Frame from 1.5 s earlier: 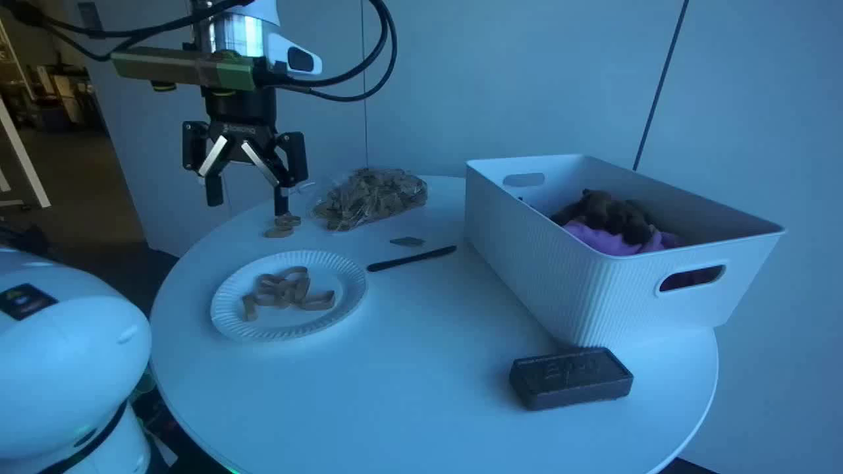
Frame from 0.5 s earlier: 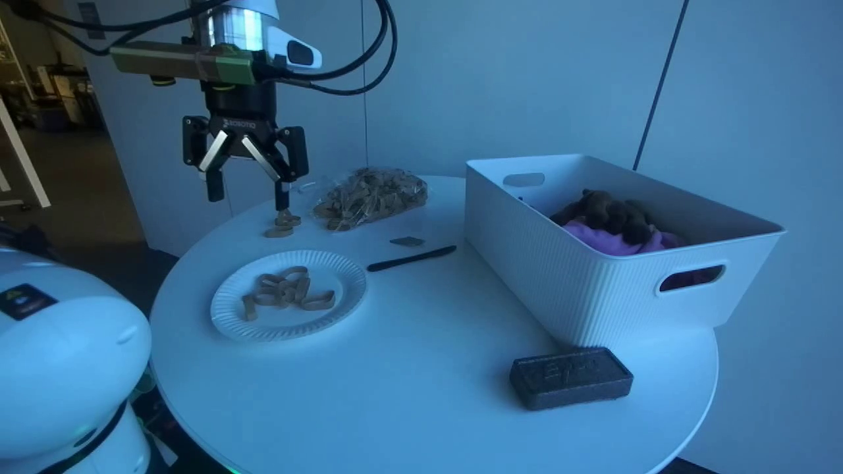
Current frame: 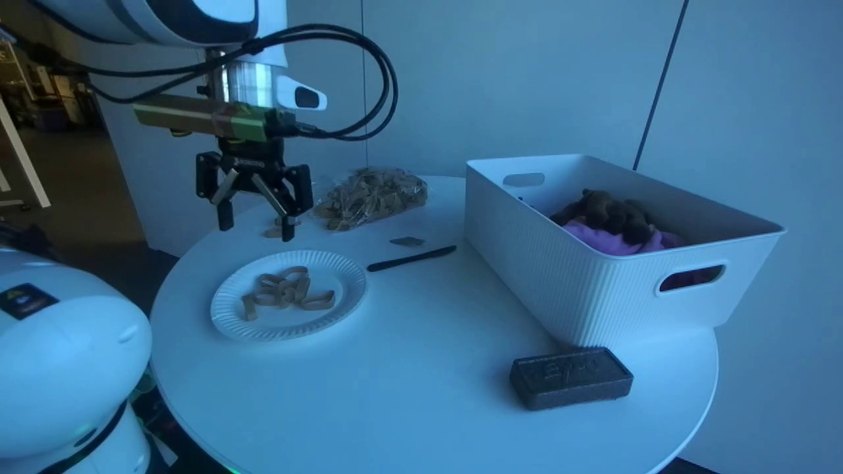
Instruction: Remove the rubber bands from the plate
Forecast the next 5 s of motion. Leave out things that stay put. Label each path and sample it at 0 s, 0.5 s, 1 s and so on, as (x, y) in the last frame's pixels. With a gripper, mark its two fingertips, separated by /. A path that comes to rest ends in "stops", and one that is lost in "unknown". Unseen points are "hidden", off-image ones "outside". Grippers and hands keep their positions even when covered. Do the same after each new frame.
tan rubber band: (315, 300) (315, 300) (315, 300) (317, 300) (323, 298) (329, 296) (332, 287) (318, 257) (279, 234) (248, 230) (260, 236)
tan rubber band: (296, 280) (296, 280) (296, 280) (296, 281) (301, 283) (314, 283) (320, 279) stops
gripper: (290, 239)/(233, 230) (312, 241)/(262, 231) (318, 268)/(273, 253) (327, 293)/(286, 274) (341, 314)/(306, 293) (339, 314)/(325, 304) (340, 301)/(339, 300) (340, 263)/(339, 263) (272, 233)/(272, 233) (253, 226)/(253, 226) (283, 233)/(274, 236)

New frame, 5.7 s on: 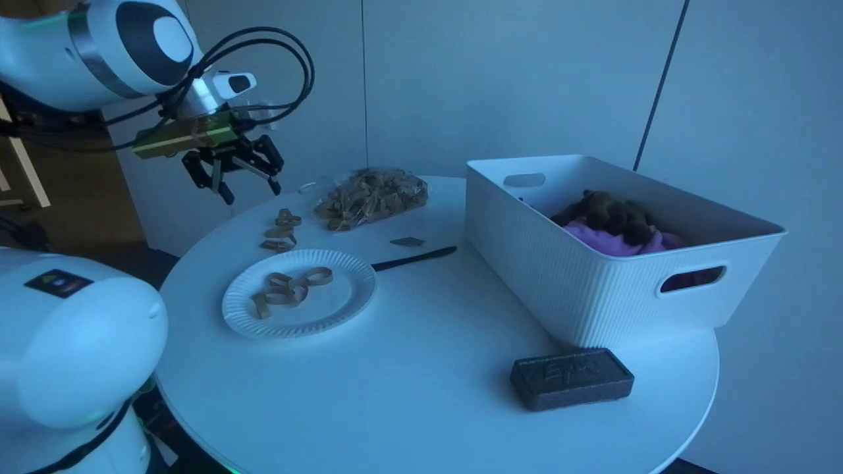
tan rubber band: (279, 282) (279, 282) (279, 282) (279, 282) (279, 282) (279, 283) (279, 288) (282, 291) (285, 266) (274, 241) (261, 217)
tan rubber band: (281, 296) (281, 296) (281, 296) (281, 296) (281, 296) (281, 296) (279, 302) (278, 302) (278, 279) (269, 253) (258, 227)
gripper: (277, 191)/(233, 201) (288, 214)/(242, 215) (284, 253)/(243, 238) (313, 266)/(277, 247) (321, 292)/(291, 269) (315, 304)/(289, 280) (303, 308)/(290, 294) (296, 301)/(295, 300) (301, 279)/(300, 278) (275, 228)/(273, 227) (267, 211)/(265, 211)

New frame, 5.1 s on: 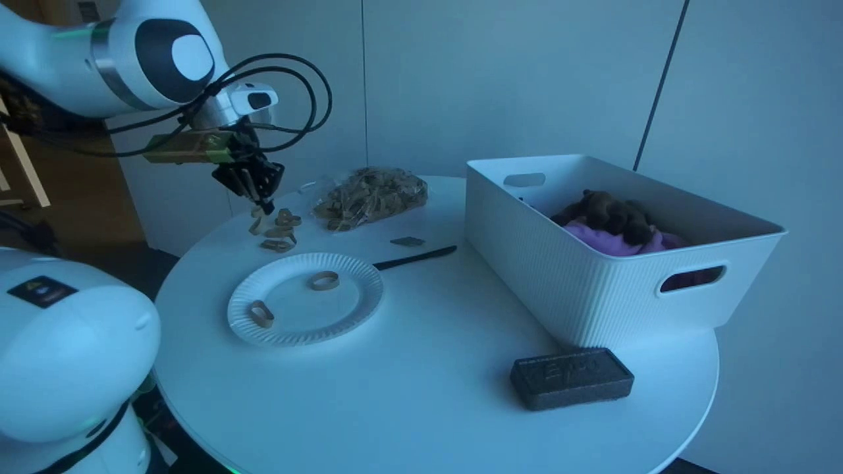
tan rubber band: (323, 280) (323, 280) (323, 280) (323, 280) (323, 280) (323, 280) (324, 279) (328, 277) (300, 257) (264, 232) (265, 232)
tan rubber band: (259, 213) (277, 224) stops
tan rubber band: (257, 224) (273, 232) stops
tan rubber band: (261, 313) (261, 313) (261, 313) (261, 313) (261, 313) (261, 313) (265, 309) (276, 302) stops
gripper: (270, 211)/(267, 211) (290, 217)/(274, 219) (293, 196)/(255, 203) (302, 217)/(263, 217) (306, 242)/(272, 229) (336, 265)/(307, 246) (346, 289)/(321, 271) (345, 284)/(336, 278) (346, 266)/(342, 264) (279, 224)/(272, 222) (249, 235)/(244, 235)

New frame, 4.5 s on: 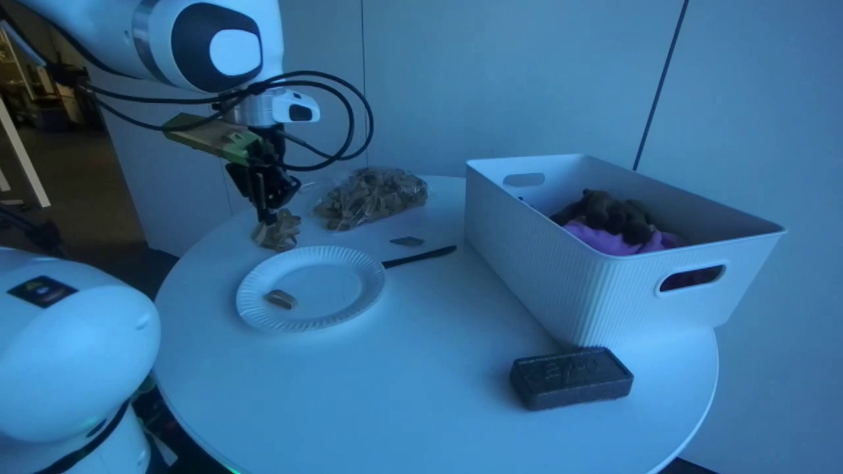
tan rubber band: (281, 299) (281, 299) (281, 299) (281, 299) (281, 299) (281, 299) (281, 299) (281, 299) (280, 300) (280, 302) (286, 282)
gripper: (273, 224)/(267, 221) (251, 236)/(246, 236) (277, 226)/(263, 229) (295, 214)/(258, 222) (294, 229)/(254, 229) (294, 248)/(246, 242) (311, 270)/(244, 268) (308, 266)/(241, 271) (313, 277)/(256, 287) (320, 301)/(277, 310) (313, 307)/(300, 310)

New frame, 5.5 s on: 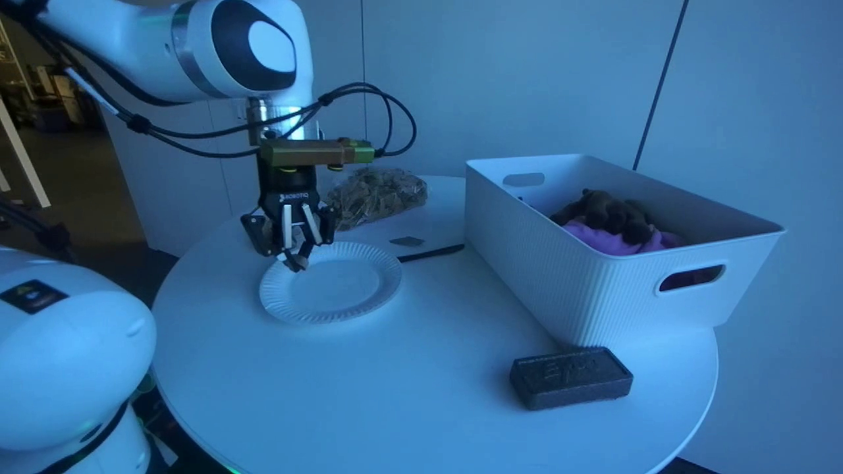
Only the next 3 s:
tan rubber band: (294, 262) (276, 242) (262, 224) (281, 229) (267, 230) stops
gripper: (303, 273)/(297, 275) (269, 253)/(263, 254) (268, 228)/(263, 230) (298, 224)/(285, 232) (297, 206)/(264, 225) (303, 187)/(265, 205) (295, 217)/(248, 219)

